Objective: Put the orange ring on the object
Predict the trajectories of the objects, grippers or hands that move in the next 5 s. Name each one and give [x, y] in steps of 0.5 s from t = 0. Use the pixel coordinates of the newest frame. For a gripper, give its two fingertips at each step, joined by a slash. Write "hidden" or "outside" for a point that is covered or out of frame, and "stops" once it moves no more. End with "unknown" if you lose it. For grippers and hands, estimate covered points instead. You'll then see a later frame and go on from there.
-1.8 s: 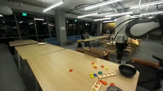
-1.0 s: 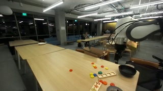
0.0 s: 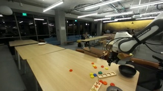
gripper: [116, 64]/[110, 66] [115, 65]/[108, 66] [113, 66]/[106, 66] [111, 68]/[104, 68] [109, 69]/[102, 68] [107, 68]/[101, 67] [107, 67]/[100, 66] [106, 67]/[101, 66] [104, 67]/[101, 66] [103, 67]/[100, 67] [101, 66]/[98, 66]

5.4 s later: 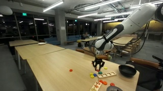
orange ring: [98, 71] [96, 75] [96, 77] [98, 78] [100, 79] [100, 79] [100, 79] [100, 79] [100, 79] [99, 78] [98, 78]
gripper: [100, 71]/[96, 71] [98, 75]/[94, 75] [98, 77]/[94, 78] [100, 77]/[96, 78] [101, 79]/[97, 80] [101, 79]/[97, 80] [101, 78]/[97, 79] [101, 78]/[97, 79] [101, 78]/[97, 79] [100, 78]/[97, 79] [100, 77]/[96, 78]

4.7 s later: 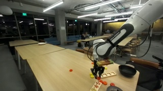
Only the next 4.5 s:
orange ring: [99, 78] [98, 78] [98, 78] [99, 79] [99, 80] [99, 83] [99, 84] stops
gripper: [100, 78]/[96, 79] [100, 77]/[96, 78] [100, 77]/[96, 78] [100, 78]/[96, 79] [101, 79]/[97, 80] [103, 79]/[97, 81] [103, 75]/[95, 78] [109, 66]/[102, 69] [119, 58]/[116, 61] [123, 56]/[122, 58]

